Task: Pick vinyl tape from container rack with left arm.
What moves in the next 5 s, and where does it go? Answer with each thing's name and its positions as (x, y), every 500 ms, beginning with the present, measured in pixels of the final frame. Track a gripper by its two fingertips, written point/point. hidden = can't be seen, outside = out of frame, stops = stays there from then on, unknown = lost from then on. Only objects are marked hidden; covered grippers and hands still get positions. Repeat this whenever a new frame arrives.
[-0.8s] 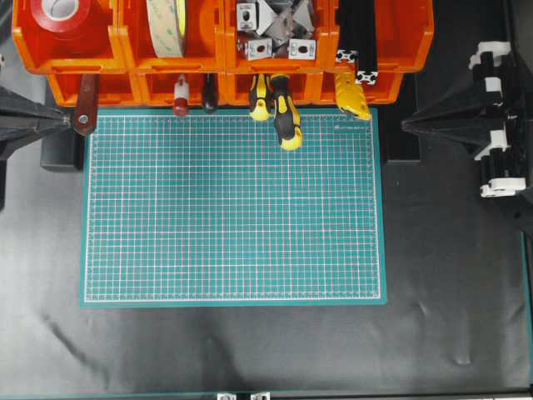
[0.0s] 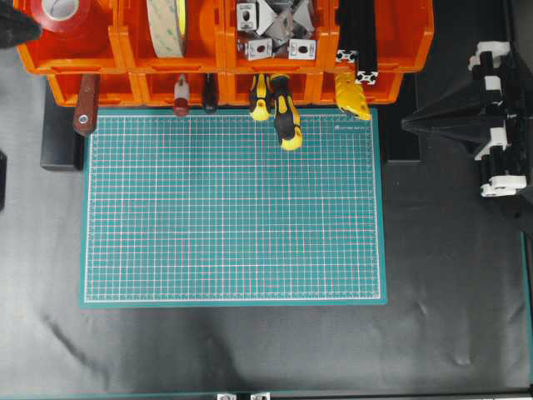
red vinyl tape roll: (61, 9) (61, 9) (61, 9) (59, 8) (56, 6) (52, 3) hidden (67, 78) (141, 192) (200, 241) (196, 231)
robot's left gripper: (45, 27)/(45, 34) (61, 1)/(65, 59) outside/(72, 67) (72, 2)/(79, 69) (72, 8)/(78, 65) (74, 12)/(76, 31) (62, 1)/(61, 25) (51, 56)/(48, 82) (162, 232)/(154, 254) (194, 252)/(189, 268) (197, 245)/(193, 261)
robot's right gripper: (412, 126)/(411, 115) (411, 126)/(410, 116) (411, 133)/(410, 122) (412, 134)/(410, 124) (412, 134)/(410, 124) (411, 135)/(410, 124) (413, 135)/(411, 124) (414, 133)/(413, 122) (415, 135)/(413, 124) (416, 141)/(414, 131) (417, 144)/(415, 133)

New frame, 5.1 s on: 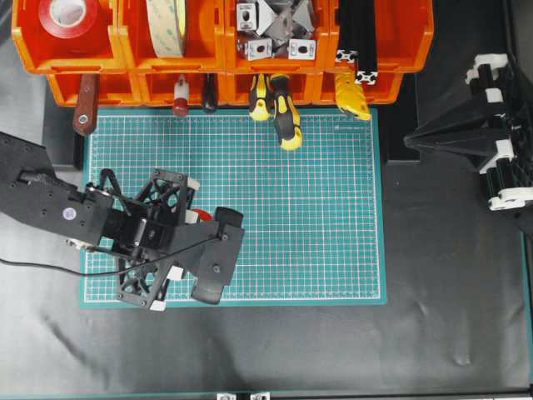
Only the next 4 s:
robot's left gripper: (198, 244)/(193, 260) (204, 226)/(194, 265) (207, 215)/(192, 273) (185, 197)/(170, 264) (100, 163)/(79, 238) (11, 136)/outside (2, 129)/outside stops
robot's right gripper: (417, 144)/(415, 133) (417, 144)/(415, 133) (417, 144)/(415, 133) (417, 144)/(415, 133) (419, 143)/(417, 132) (421, 142)/(419, 131) (428, 139)/(426, 128) stops

